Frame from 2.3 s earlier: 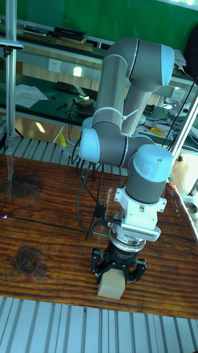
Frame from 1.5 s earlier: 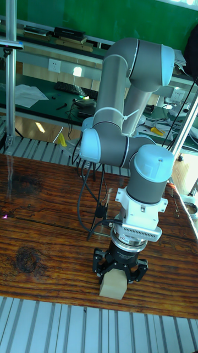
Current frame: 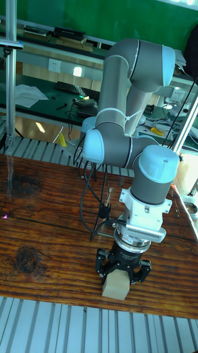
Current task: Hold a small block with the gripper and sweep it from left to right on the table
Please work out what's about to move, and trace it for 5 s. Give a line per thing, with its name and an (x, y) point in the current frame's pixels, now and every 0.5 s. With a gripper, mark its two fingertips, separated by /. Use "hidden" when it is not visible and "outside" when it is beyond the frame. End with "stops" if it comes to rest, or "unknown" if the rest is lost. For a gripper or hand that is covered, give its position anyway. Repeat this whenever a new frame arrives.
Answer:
small wooden block: (116, 284) (117, 285) (118, 285) (120, 286) (121, 286) (122, 287) (123, 287) (126, 288) (127, 288) (128, 289) (130, 289)
black two-finger gripper: (103, 283)/(129, 287) (105, 283)/(130, 287) (106, 284)/(131, 287) (107, 284)/(133, 288) (109, 285)/(134, 288) (110, 285)/(135, 289) (111, 286)/(136, 289) (113, 286)/(138, 290) (114, 287)/(140, 290) (115, 287)/(140, 291) (117, 288)/(143, 291)

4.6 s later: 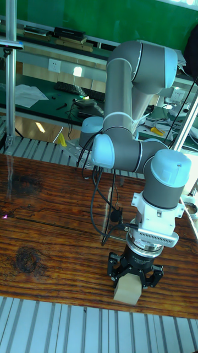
small wooden block: (128, 289) (130, 289) (132, 290) (132, 290) (133, 291) (135, 290) (137, 290) (140, 291) (144, 292) (147, 293) (151, 294)
black two-finger gripper: (115, 287)/(140, 291) (118, 288)/(143, 291) (119, 288)/(144, 292) (120, 288)/(145, 292) (121, 288)/(146, 293) (122, 288)/(148, 293) (124, 288)/(150, 293) (127, 289)/(153, 294) (131, 290)/(156, 294) (134, 290)/(159, 295) (139, 291)/(164, 296)

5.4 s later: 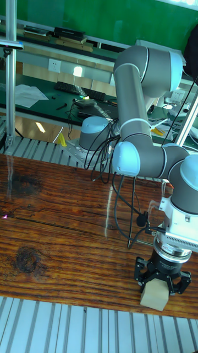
small wooden block: (155, 294) (157, 295) (160, 295) (162, 296) (163, 294) (163, 293) (162, 293) (161, 294) (158, 292) (155, 291) (155, 291)
black two-finger gripper: (142, 292)/(167, 297) (145, 292)/(170, 297) (147, 293)/(173, 298) (150, 293)/(175, 298) (149, 292)/(176, 296) (149, 292)/(176, 294) (148, 293)/(175, 293) (147, 295)/(175, 293) (141, 292)/(172, 292) (137, 290)/(170, 291) (142, 289)/(173, 291)

